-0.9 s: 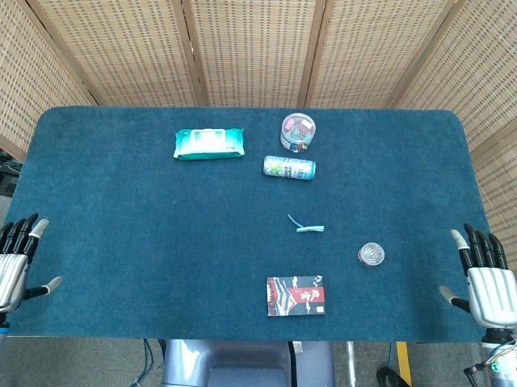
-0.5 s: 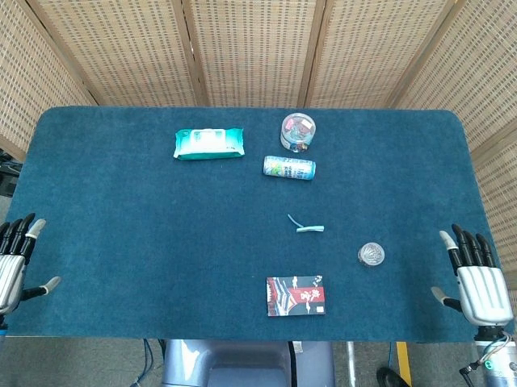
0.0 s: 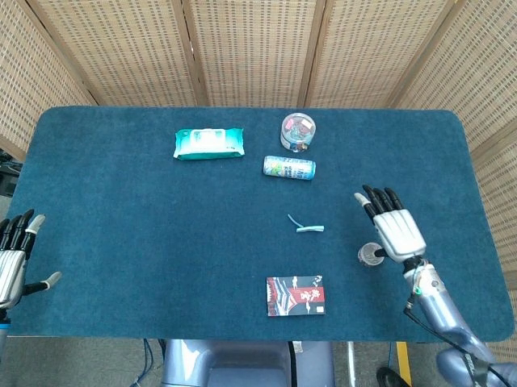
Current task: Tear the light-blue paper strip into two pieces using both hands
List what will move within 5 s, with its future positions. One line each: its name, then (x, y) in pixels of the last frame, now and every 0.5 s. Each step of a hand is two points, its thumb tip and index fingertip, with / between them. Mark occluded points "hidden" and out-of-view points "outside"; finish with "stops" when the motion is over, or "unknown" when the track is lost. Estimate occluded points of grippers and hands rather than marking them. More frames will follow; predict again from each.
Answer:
light-blue paper strip: (310, 229) (310, 229) (310, 229) (310, 229) (310, 229) (309, 230) (294, 224) (278, 219) (270, 218) stops
short light-blue paper piece: (296, 223) (296, 223) (296, 223) (296, 223) (296, 223) (292, 226) (276, 221) (260, 217) (252, 215) stops
left robot hand: (61, 273)/(44, 215) (63, 272)/(46, 215) (64, 272)/(48, 215) (64, 273)/(48, 215) (63, 272)/(47, 214) (64, 273)/(48, 214) (115, 245)/(119, 189) (189, 234)/(206, 181) (241, 235)/(261, 186) (246, 229)/(262, 193) (244, 219)/(253, 198)
right robot hand: (368, 252)/(355, 194) (343, 237)/(336, 208) (329, 233)/(325, 217) (323, 233)/(320, 221) (317, 232)/(315, 224) (315, 231)/(313, 225) (301, 224)/(299, 219) (286, 219)/(284, 214) stops

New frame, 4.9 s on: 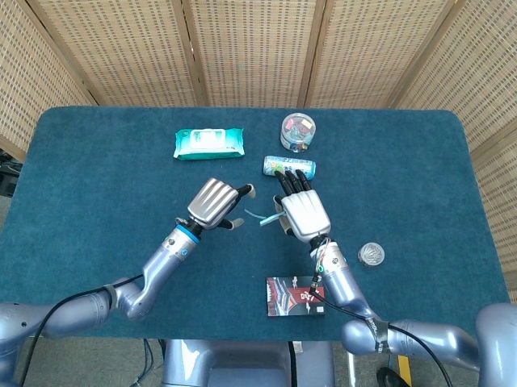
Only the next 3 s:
light-blue paper strip: (274, 218) (274, 219) (275, 218) (276, 216) (284, 224) (289, 230) (287, 229)
short light-blue paper piece: (254, 215) (256, 216) (258, 214) (258, 212) (208, 208) (170, 206) (180, 209)
left robot hand: (243, 221)/(254, 196) (247, 211)/(250, 204) (254, 211)/(255, 209) (254, 210)/(256, 208) (198, 205)/(204, 184) (144, 201)/(151, 162) (110, 205)/(109, 147)
right robot hand: (283, 219)/(280, 213) (283, 219)/(280, 213) (284, 219)/(281, 212) (286, 217)/(284, 211) (295, 220)/(289, 194) (310, 222)/(302, 177) (338, 219)/(336, 164)

